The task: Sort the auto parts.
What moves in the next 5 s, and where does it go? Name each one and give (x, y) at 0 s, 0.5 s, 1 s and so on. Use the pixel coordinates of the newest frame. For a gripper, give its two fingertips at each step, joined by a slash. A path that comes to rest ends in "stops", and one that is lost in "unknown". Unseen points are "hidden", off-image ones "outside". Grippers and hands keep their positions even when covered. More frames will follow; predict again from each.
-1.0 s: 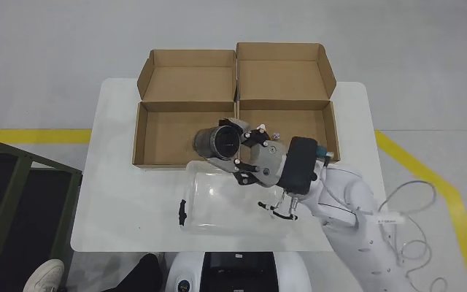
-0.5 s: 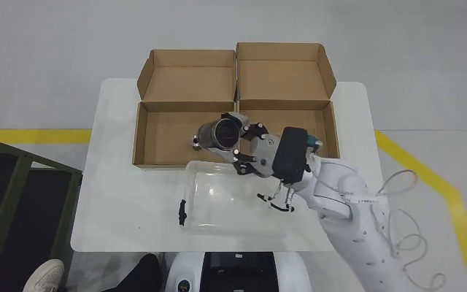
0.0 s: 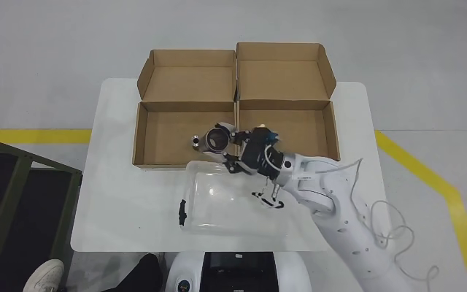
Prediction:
robot's right gripper: (204, 152)/(216, 128) (205, 147)/(217, 126) (202, 143)/(214, 125) (204, 140)/(215, 125) (205, 143)/(216, 128) (203, 148)/(219, 126) (192, 154)/(217, 114) (203, 161)/(228, 113) (240, 165)/(269, 118) (281, 167)/(316, 130) (310, 178)/(348, 148)

